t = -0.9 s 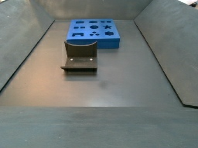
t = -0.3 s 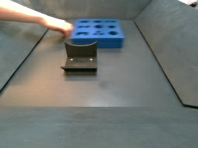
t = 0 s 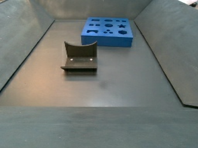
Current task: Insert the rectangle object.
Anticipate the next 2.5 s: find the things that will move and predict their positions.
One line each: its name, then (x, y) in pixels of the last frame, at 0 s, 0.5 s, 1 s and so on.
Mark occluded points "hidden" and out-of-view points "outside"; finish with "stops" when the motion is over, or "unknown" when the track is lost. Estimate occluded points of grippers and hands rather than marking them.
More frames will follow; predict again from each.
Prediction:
light blue rectangular peg: hidden hidden (99, 1) (95, 5) (95, 8) (95, 10)

